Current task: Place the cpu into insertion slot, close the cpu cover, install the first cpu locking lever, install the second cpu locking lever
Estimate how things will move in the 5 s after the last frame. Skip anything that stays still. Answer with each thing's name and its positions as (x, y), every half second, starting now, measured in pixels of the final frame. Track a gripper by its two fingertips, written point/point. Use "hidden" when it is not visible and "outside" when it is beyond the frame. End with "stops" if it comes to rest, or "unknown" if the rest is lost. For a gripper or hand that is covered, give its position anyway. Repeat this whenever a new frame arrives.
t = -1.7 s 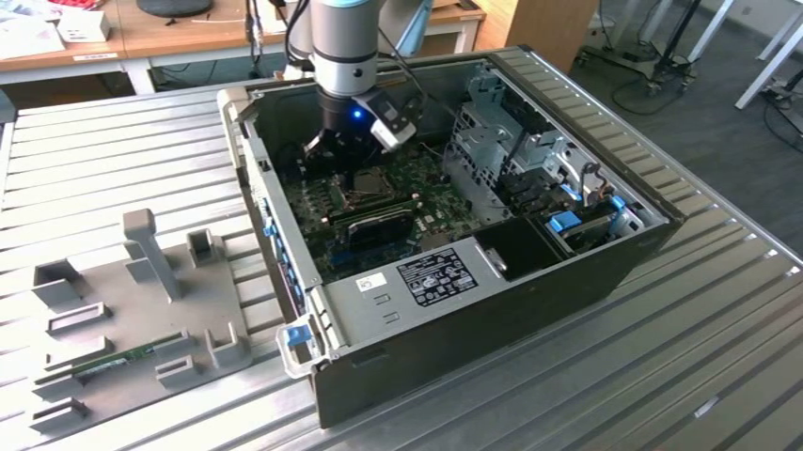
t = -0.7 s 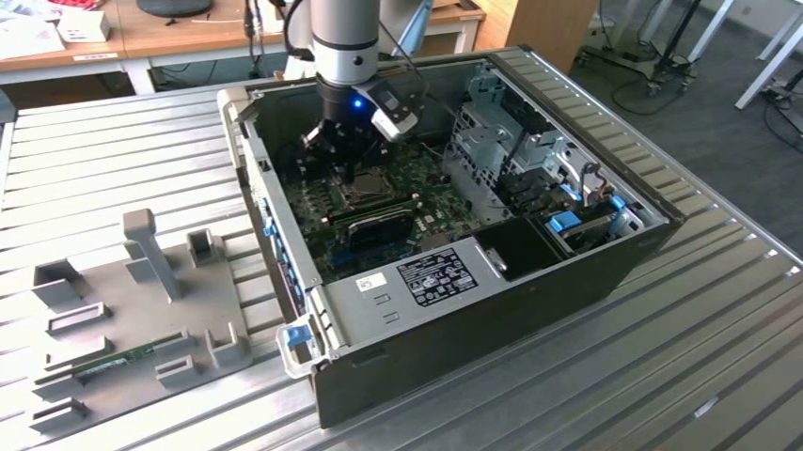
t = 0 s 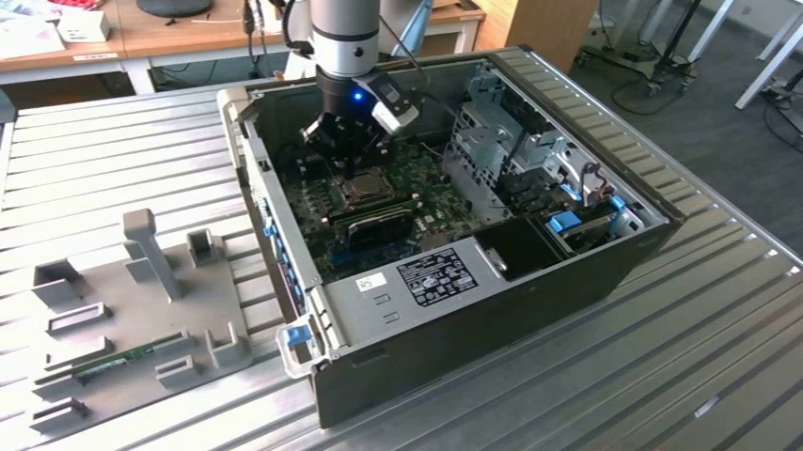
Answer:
gripper: (350, 175)/(350, 175) (351, 174)/(351, 174) (358, 172)/(358, 172) (366, 170)/(366, 170) (368, 170)/(368, 170) (370, 169)/(370, 169) stops

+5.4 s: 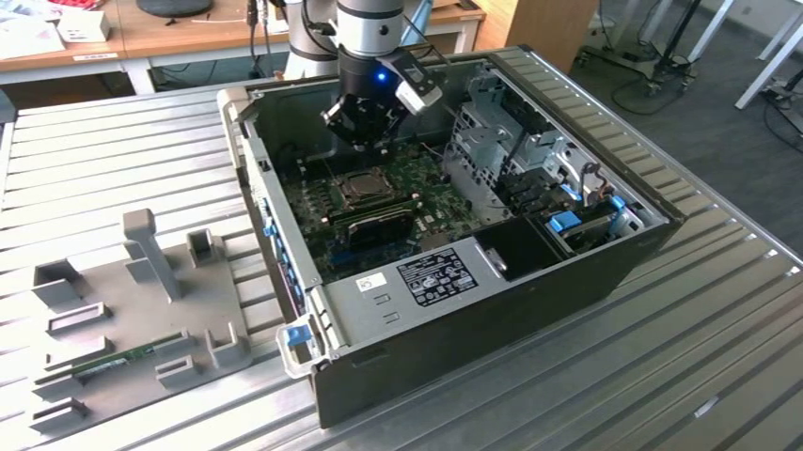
gripper: (368, 160)/(368, 160) (368, 159)/(368, 159) (368, 159)/(368, 159) (367, 160)/(367, 160) (367, 158)/(367, 158) (367, 158)/(367, 158) (365, 159)/(365, 159) (358, 161)/(358, 161) (351, 163)/(351, 163) (345, 164)/(345, 164) (338, 166)/(338, 166)

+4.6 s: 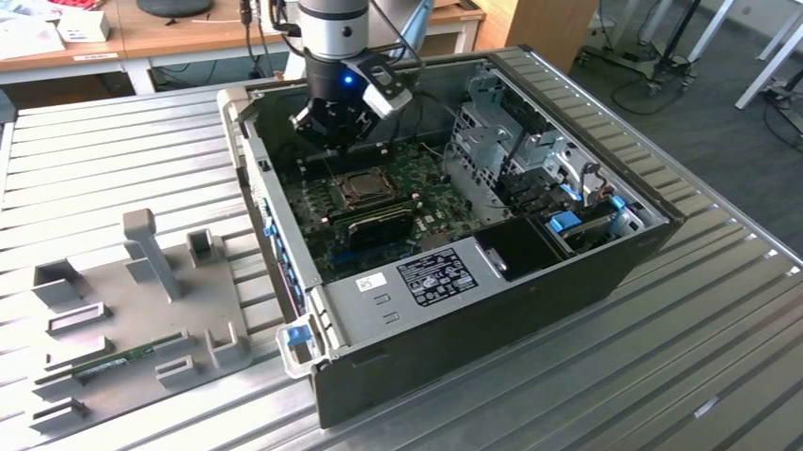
gripper: (344, 165)/(343, 165) (337, 167)/(337, 167) (333, 168)/(333, 168) (331, 168)/(331, 168) (329, 165)/(329, 165) (326, 166)/(325, 166) stops

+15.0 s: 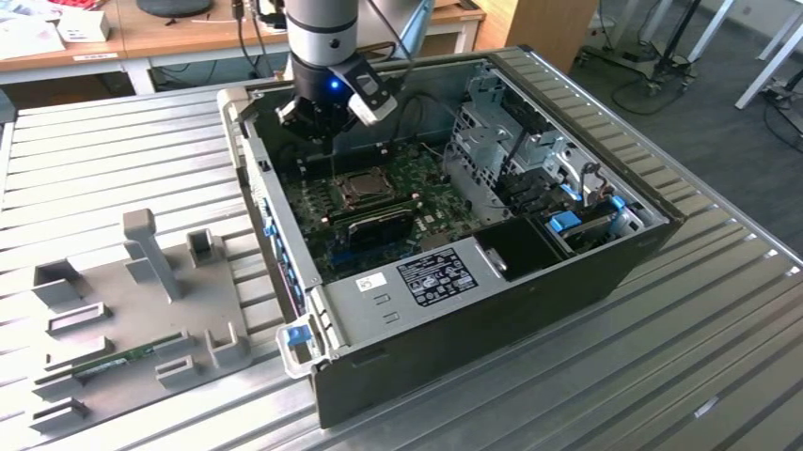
metal cpu locking lever: (333, 159) (335, 158) (351, 162) stops

